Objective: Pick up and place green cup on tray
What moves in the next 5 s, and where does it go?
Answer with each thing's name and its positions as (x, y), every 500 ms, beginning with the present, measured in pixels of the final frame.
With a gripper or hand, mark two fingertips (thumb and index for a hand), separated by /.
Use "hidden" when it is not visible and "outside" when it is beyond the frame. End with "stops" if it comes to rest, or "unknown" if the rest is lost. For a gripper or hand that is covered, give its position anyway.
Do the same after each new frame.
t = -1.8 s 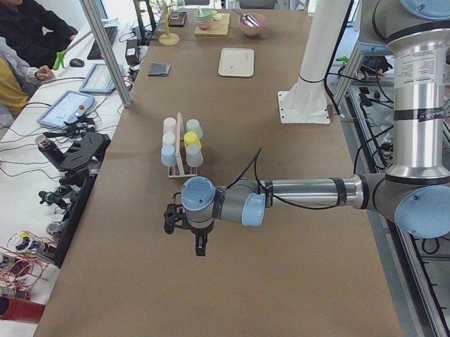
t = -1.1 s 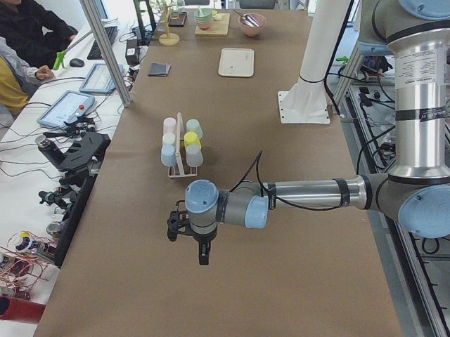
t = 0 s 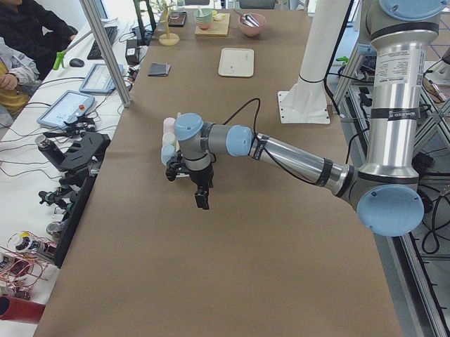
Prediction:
robot's left gripper: (207, 209)/(211, 189) (206, 173)/(213, 158) (209, 151)/(221, 141) (209, 140)/(227, 138) (213, 134)/(232, 137) (205, 127)/(224, 133) (198, 121)/(215, 127) (196, 116)/(212, 123) (196, 115)/(209, 123) (194, 118)/(207, 126) (192, 121)/(203, 129)
robot's right gripper: (224, 6)/(225, 0) (222, 6)/outside (221, 4)/outside (221, 5)/outside (217, 8)/(221, 3) (217, 19)/(220, 15) (226, 34)/(227, 30) (232, 43)/(233, 40) (235, 49)/(235, 45) (237, 51)/(237, 47) (238, 52)/(238, 50)

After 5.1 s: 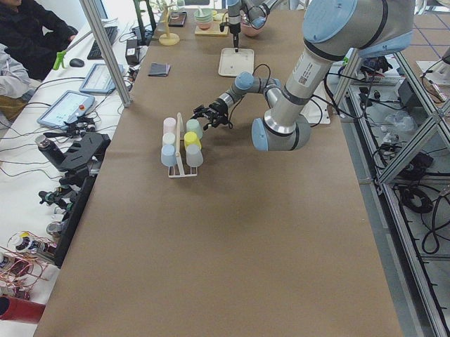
green cup: (194, 129) (194, 129) (194, 129) (194, 130) (194, 131) (194, 128) (197, 122) (199, 116) (202, 108) (206, 101) (212, 103)
cream tray: (236, 62) (235, 63) (234, 64) (227, 66) (217, 68) (209, 74) (204, 83) (201, 91) (205, 98) (209, 104) (210, 105)
robot's left gripper: (191, 122)/(203, 130) (190, 124)/(201, 132) (189, 126)/(200, 133) (186, 127)/(197, 135) (183, 129)/(195, 137) (183, 130)/(193, 137) (185, 124)/(194, 130) (189, 116)/(199, 122) (191, 104)/(201, 111) (197, 101)/(208, 108) (214, 110)/(225, 116)
robot's right gripper: (238, 53)/(238, 50) (238, 52)/(238, 51) (238, 51)/(238, 51) (229, 46)/(229, 46) (218, 49)/(218, 49) (211, 61)/(211, 61) (204, 67)/(204, 67) (203, 72)/(203, 72) (210, 81)/(210, 81) stops

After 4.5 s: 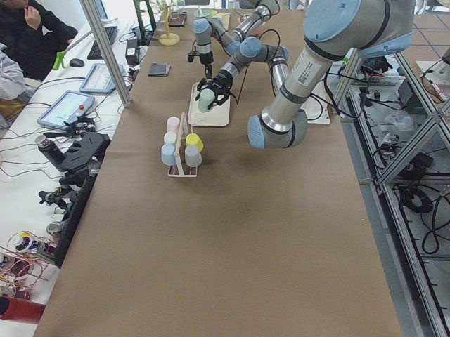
green cup: (206, 100) (213, 103) (220, 105) (213, 101) (202, 94) (197, 90) (201, 92) (204, 93) (204, 95) stops
robot's left gripper: (198, 101)/(209, 109) (215, 111)/(226, 116) (217, 113)/(224, 114) (211, 107)/(215, 103) (198, 102)/(201, 97) (195, 101)/(198, 95) (200, 102)/(202, 96) (202, 103)/(203, 96) stops
robot's right gripper: (211, 85)/(212, 84) (212, 84)/(212, 82) (210, 65)/(212, 59) (211, 42)/(212, 36) (217, 25)/(217, 17) (223, 8)/(224, 1) outside outside (226, 1)/outside stops

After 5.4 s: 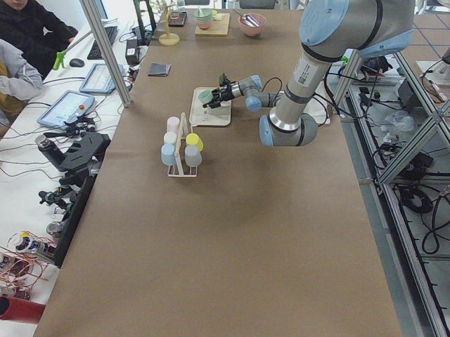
hand (person in black) on the right: outside outside outside outside (56, 53)/(59, 57) (63, 46)/(66, 49) outside outside outside outside outside
robot's left gripper: (204, 107)/(204, 100) (205, 106)/(205, 99) (206, 107)/(207, 99) (210, 106)/(211, 97) (215, 104)/(216, 94) (216, 93)/(219, 83) (197, 80)/(204, 70) (164, 100)/(173, 90) (151, 143)/(162, 130) (169, 190)/(178, 171) (189, 225)/(194, 201)

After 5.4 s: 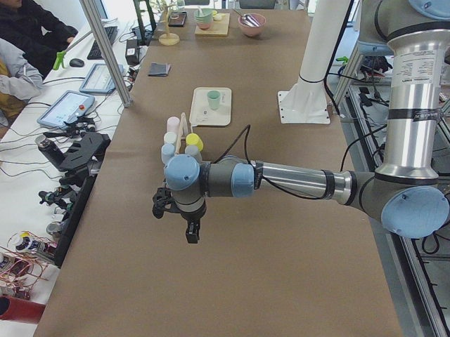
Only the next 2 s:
hand (person in black) on the right: outside outside outside (61, 38)/(62, 44) (35, 16)/(33, 21)

